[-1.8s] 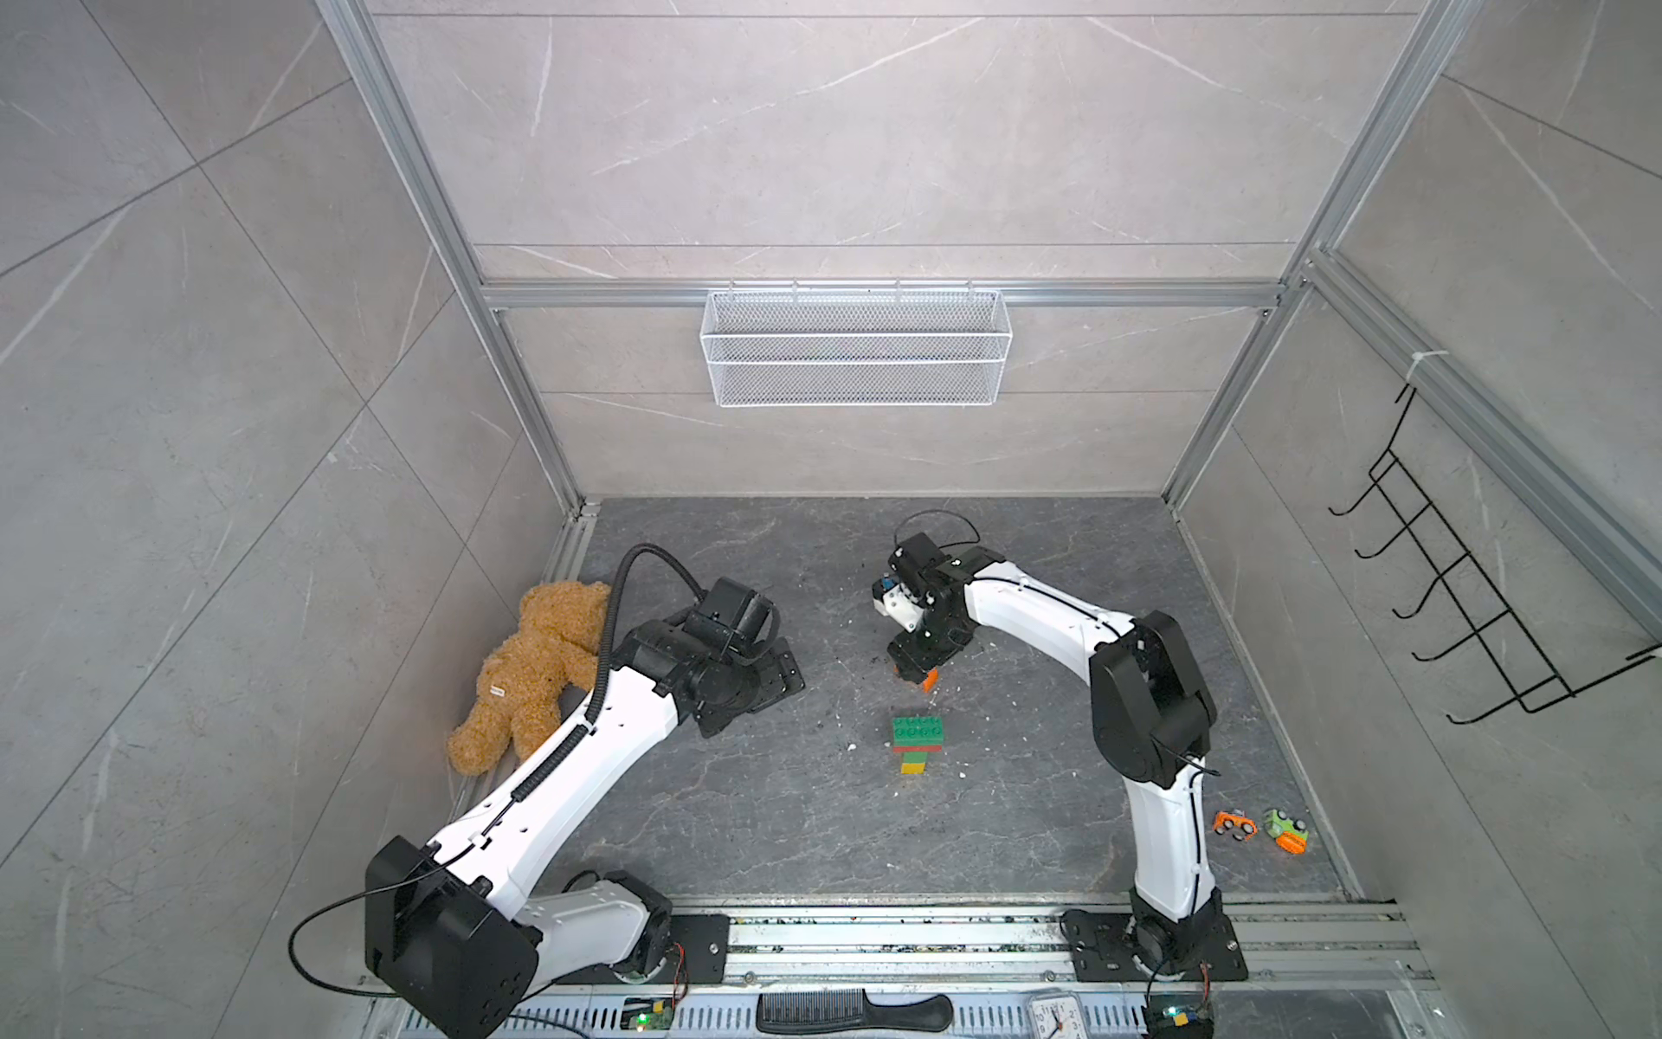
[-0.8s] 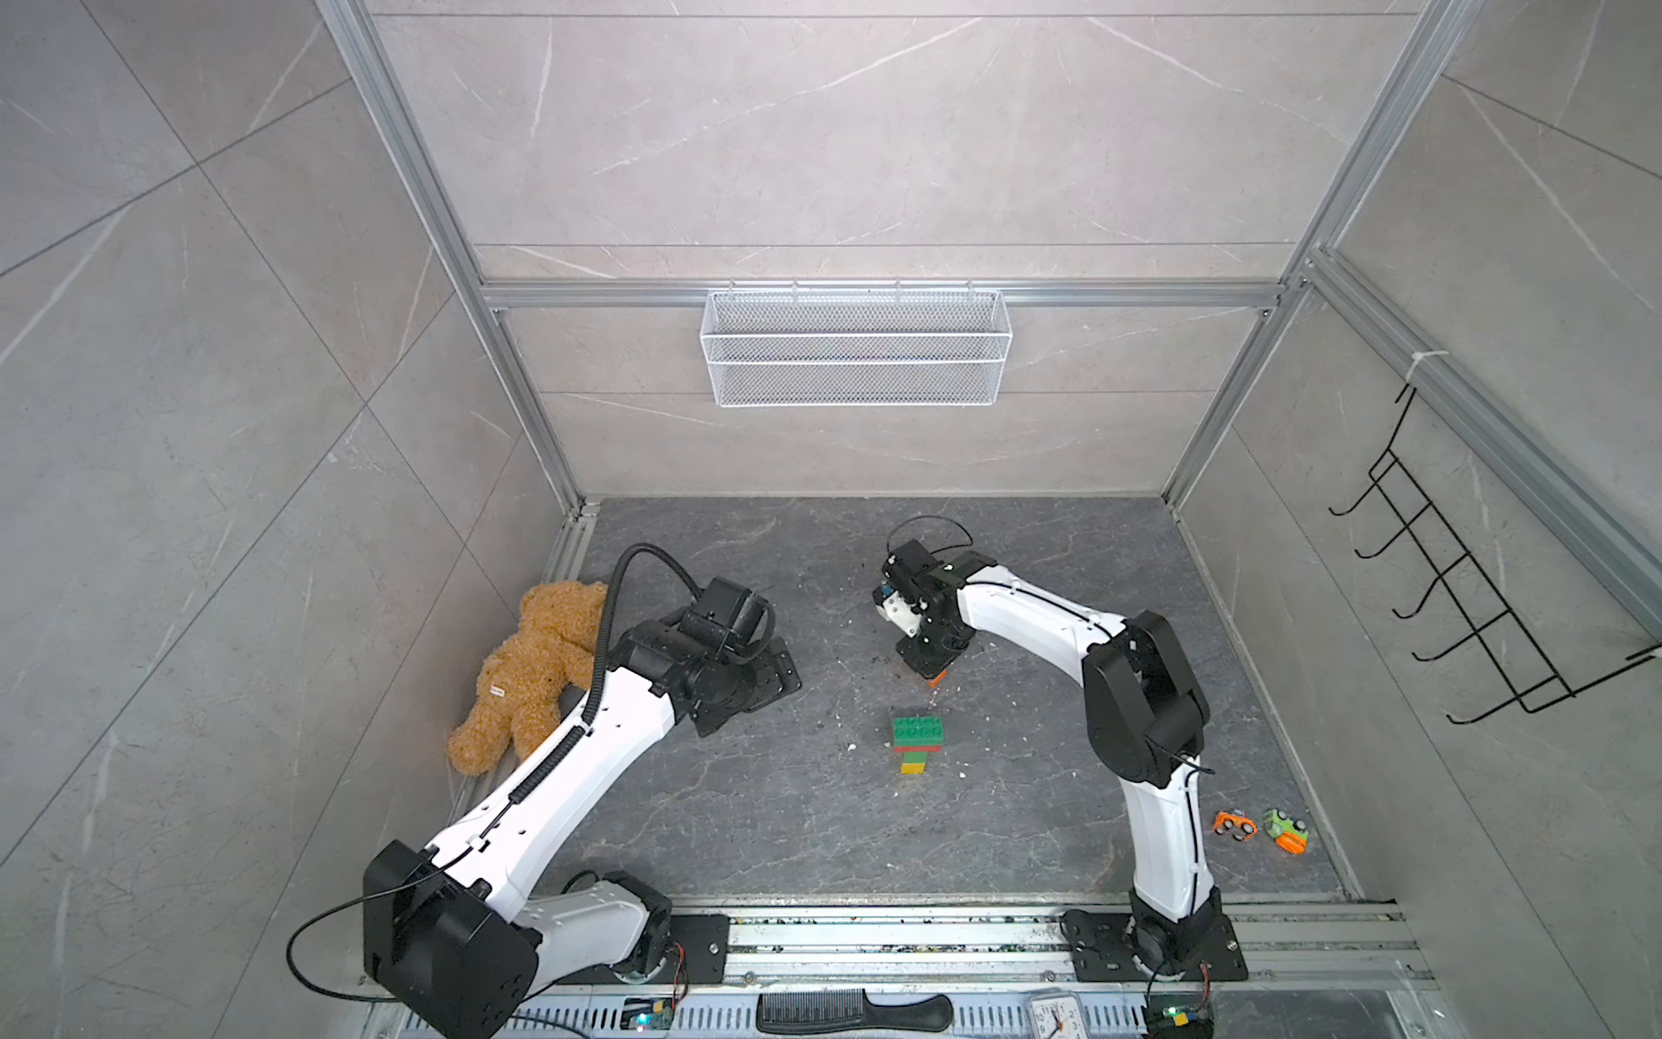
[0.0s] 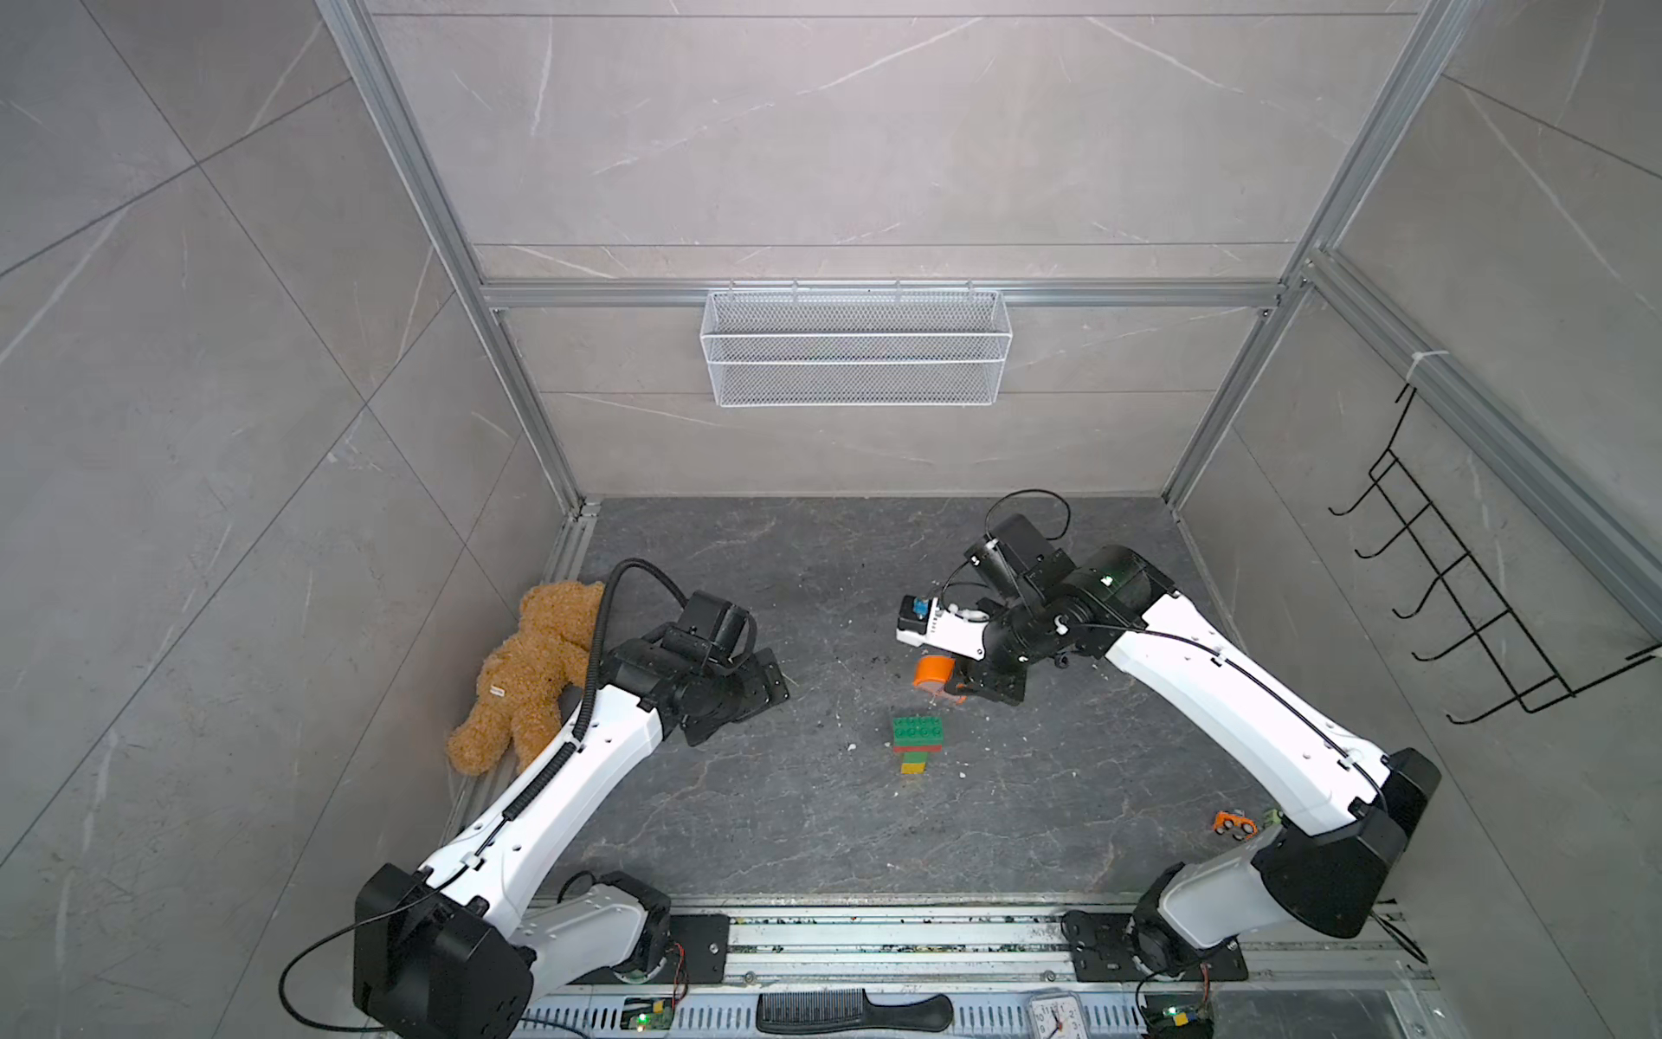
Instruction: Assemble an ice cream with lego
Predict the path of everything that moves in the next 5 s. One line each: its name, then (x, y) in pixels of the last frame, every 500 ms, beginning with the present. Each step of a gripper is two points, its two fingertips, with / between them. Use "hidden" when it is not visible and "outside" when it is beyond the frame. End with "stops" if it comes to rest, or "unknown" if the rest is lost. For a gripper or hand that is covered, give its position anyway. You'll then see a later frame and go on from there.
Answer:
orange rounded lego piece: (935, 670) (922, 709) (919, 715) stops
robot's right gripper: (950, 689)/(954, 666) (937, 724)/(935, 700) (932, 730)/(930, 706) (927, 729)/(926, 706) (926, 729)/(924, 706) (926, 734)/(924, 711) (927, 734)/(927, 711) (927, 734)/(928, 711) (928, 733)/(928, 710) (937, 744)/(938, 709) (936, 748)/(942, 681)

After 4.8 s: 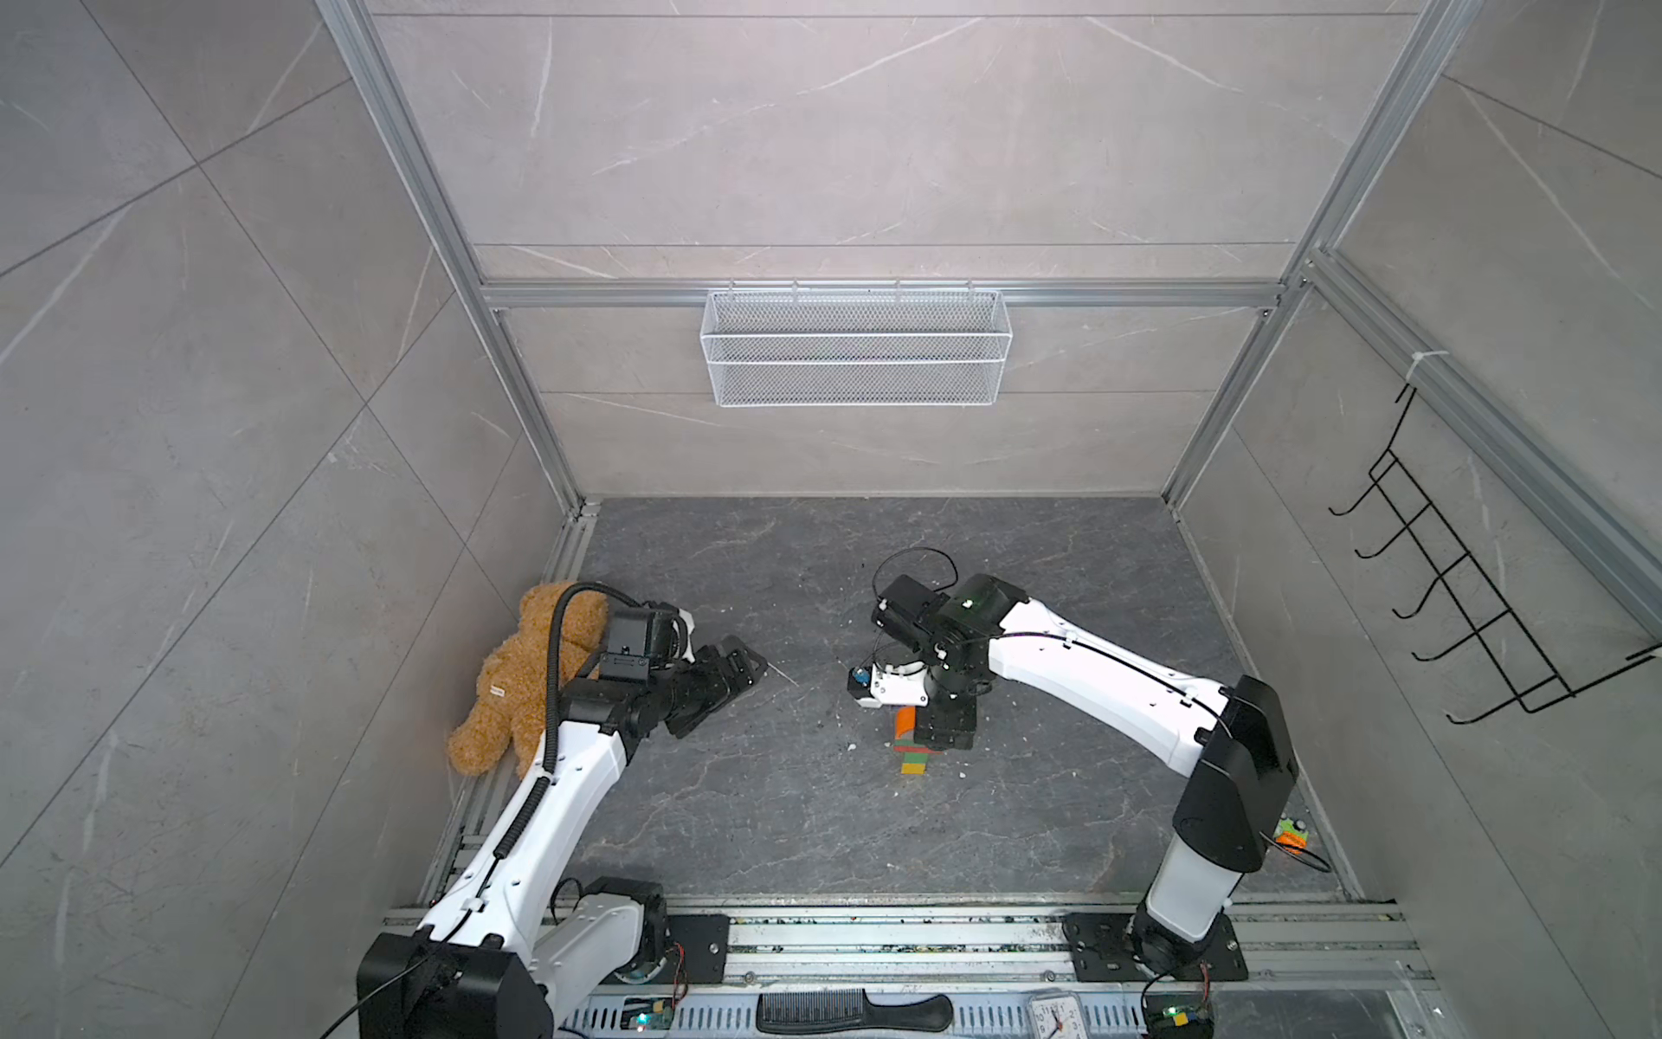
robot's right gripper: (936, 747)/(938, 695) (943, 739)/(966, 665) (924, 734)/(987, 687) (895, 752)/(971, 735) (879, 776)/(954, 756) (887, 791)/(959, 764) (882, 788)/(951, 760) (884, 750)/(955, 732) (883, 740)/(951, 722) (885, 730)/(944, 716) (887, 729)/(934, 717)

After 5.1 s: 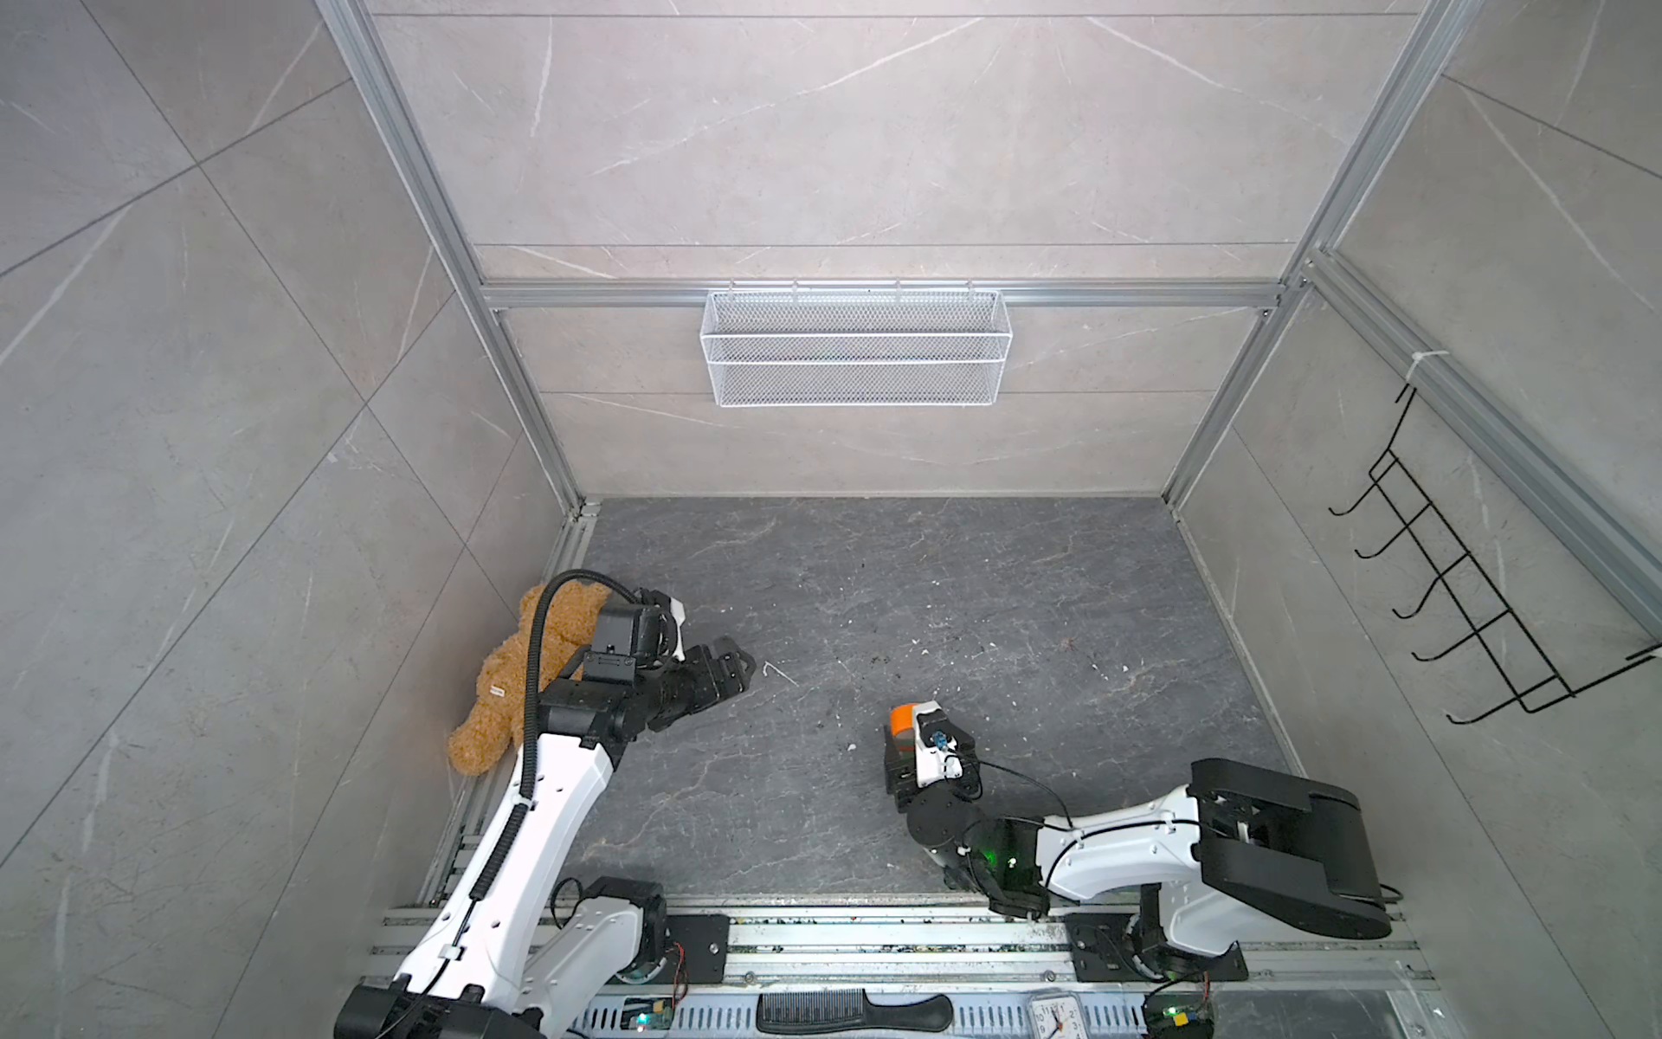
orange rounded lego piece: (911, 720) (911, 691) (919, 670) hidden hidden (927, 726) stops
green, red and yellow lego stack: (914, 743) hidden (926, 727) (936, 749) (943, 769) (943, 776) stops
robot's right gripper: (887, 729)/(934, 716) (886, 704)/(934, 692) (899, 684)/(944, 674) (901, 714)/(943, 704) (904, 740)/(945, 729) (903, 743)/(944, 732) (903, 750)/(943, 739) (908, 758)/(948, 746) (912, 761)/(951, 748) (904, 763)/(958, 745) (902, 714)/(959, 694)

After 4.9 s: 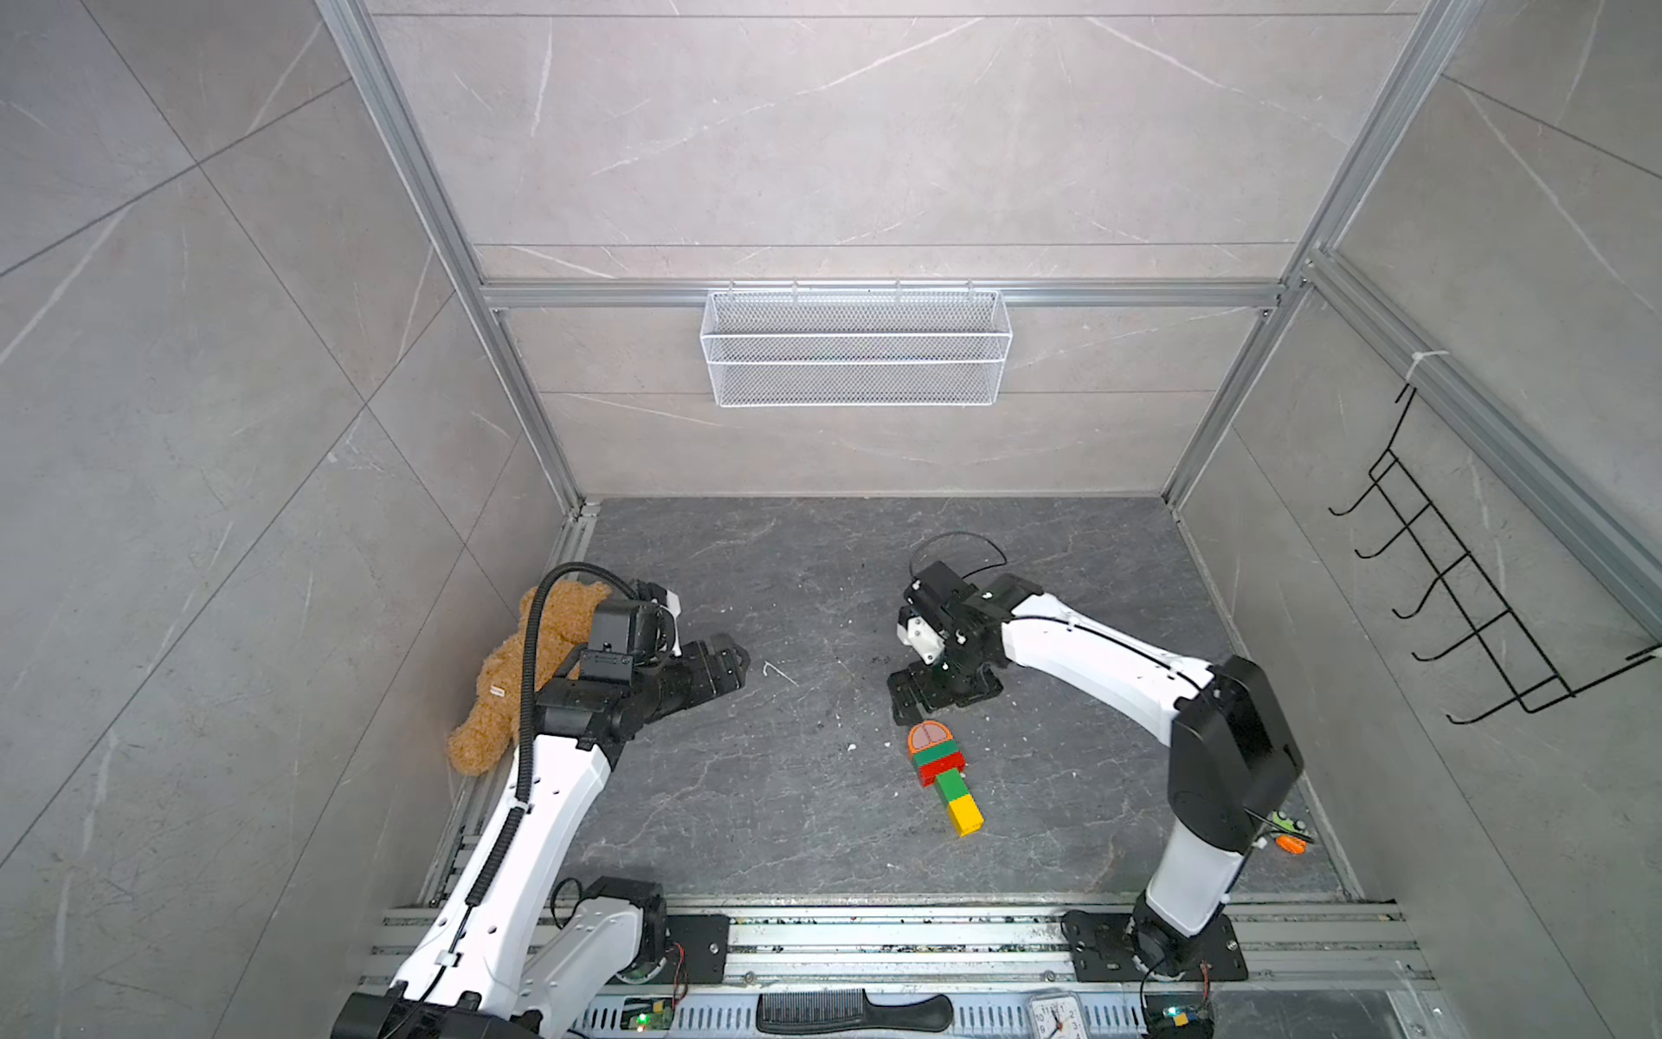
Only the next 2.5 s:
robot's left gripper: (687, 682)/(746, 658) (649, 663)/(716, 647) (617, 667)/(685, 653) stops
robot's right gripper: (898, 721)/(955, 701) (936, 678)/(996, 655) (1016, 646)/(1080, 636) (1040, 639)/(1103, 636) stops

